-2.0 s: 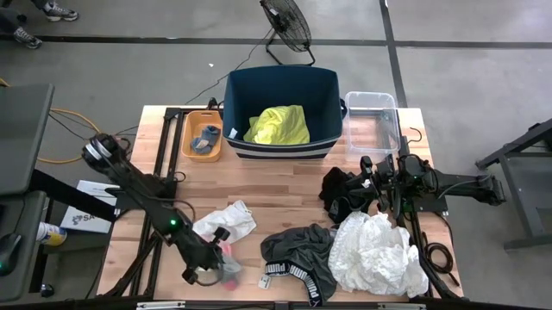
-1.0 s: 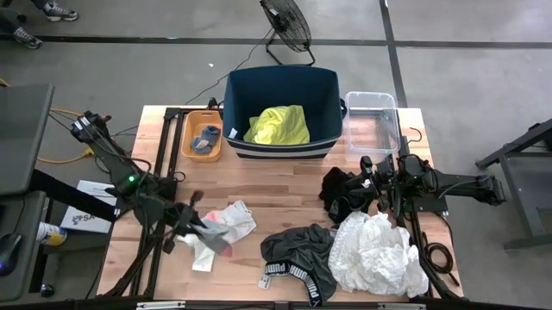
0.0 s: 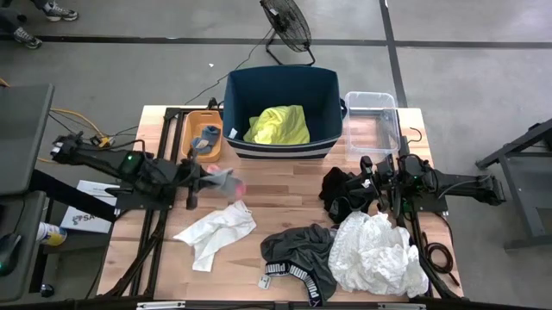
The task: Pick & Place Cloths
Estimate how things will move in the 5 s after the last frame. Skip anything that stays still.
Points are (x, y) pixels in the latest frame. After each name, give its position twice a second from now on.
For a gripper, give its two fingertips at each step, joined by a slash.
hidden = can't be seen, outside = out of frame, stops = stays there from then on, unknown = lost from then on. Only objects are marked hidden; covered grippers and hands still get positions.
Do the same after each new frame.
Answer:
grey and pink sock: (225, 182) (218, 155) (210, 141) (205, 135) stops
robot's left gripper: (220, 178)/(220, 180) (214, 150)/(214, 151) (207, 138)/(208, 139) (200, 129)/(201, 130) (212, 129)/(213, 129) (209, 125)/(210, 125) (206, 126)/(207, 126) (206, 129)/(210, 129) (204, 124)/(212, 124) (199, 123)/(207, 124) (200, 118)/(207, 120)

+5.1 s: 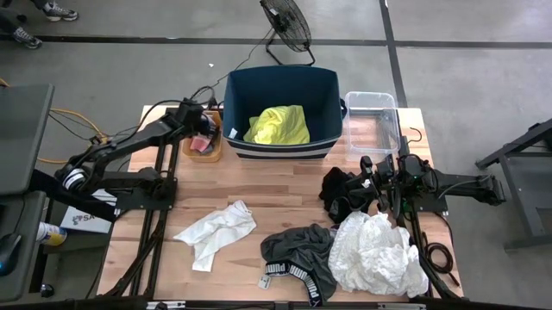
robot's left gripper: (203, 120)/(207, 122) (206, 126)/(206, 126) (208, 129)/(208, 129) (206, 122)/(207, 122) (215, 124)/(218, 128) (217, 159)/(216, 165) (206, 182)/(204, 188) (211, 189)/(208, 195) (217, 191)/(215, 197) (216, 189)/(214, 196) (217, 185)/(216, 191)

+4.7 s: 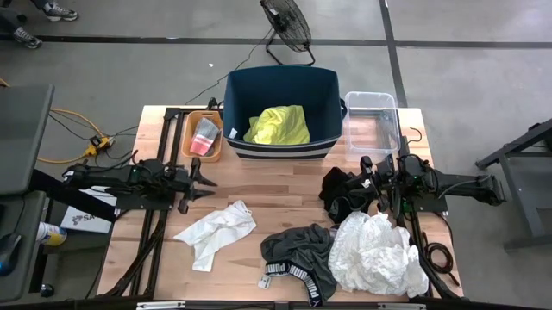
robot's right gripper: (349, 191)/(346, 184) (349, 191)/(346, 184) (349, 191)/(346, 184) (349, 191)/(346, 184) (349, 189)/(346, 185) (349, 186)/(346, 184) (359, 198)/(356, 193) (369, 229)/(366, 224) (380, 260)/(382, 256) (385, 267)/(388, 265) (388, 272)/(388, 271)

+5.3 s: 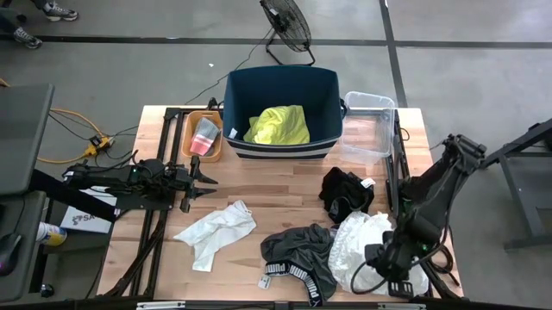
large white crumpled garment: (376, 257) (376, 257) (376, 257) (376, 257) (376, 257) (375, 257) (373, 259) (367, 264) (353, 245) (338, 186) (323, 127)
robot's right gripper: (394, 280)/(394, 280) (395, 284)/(394, 275) (393, 272)/(393, 249) (384, 271)/(384, 248) (375, 268)/(377, 248) (373, 262)/(373, 245) (373, 262)/(373, 259) (372, 275)/(372, 272) (362, 249)/(361, 245) (354, 202)/(353, 198) (345, 129)/(346, 124)

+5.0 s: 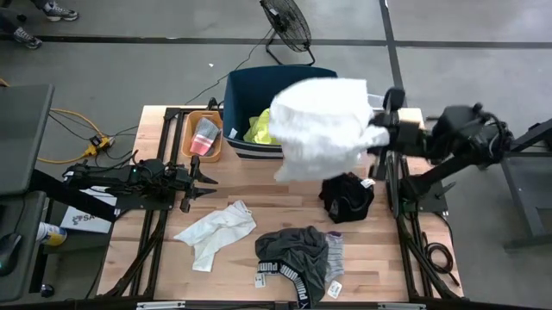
large white crumpled garment: (323, 127) (308, 106) (294, 84) (285, 82) (284, 108) (283, 118) (281, 123) (280, 126) (280, 125) (280, 122) (280, 120)
robot's right gripper: (345, 129)/(346, 124) (337, 80)/(340, 74) (307, 40)/(310, 37) (290, 67)/(292, 65) (291, 94)/(293, 91) (283, 107)/(285, 105) (277, 117)/(278, 115) (274, 129)/(275, 126) (273, 122)/(278, 116) (272, 112)/(284, 100) (290, 120)/(300, 104)

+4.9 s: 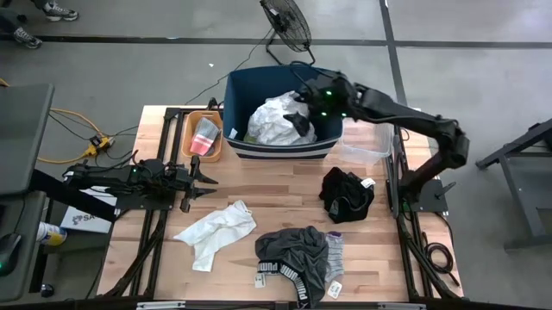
black garment: (347, 195) (347, 195) (347, 195) (347, 195) (347, 195) (347, 195) (346, 194) (342, 194) (330, 196) (330, 174) (350, 142)
robot's right gripper: (285, 116)/(295, 101) (317, 156)/(322, 137) (338, 194)/(342, 176) (347, 205)/(360, 193) (340, 199)/(356, 189) (339, 203)/(356, 194) (339, 203)/(357, 197) (341, 203)/(349, 200) (327, 205)/(327, 205) (329, 183)/(330, 182) (353, 148)/(353, 148)

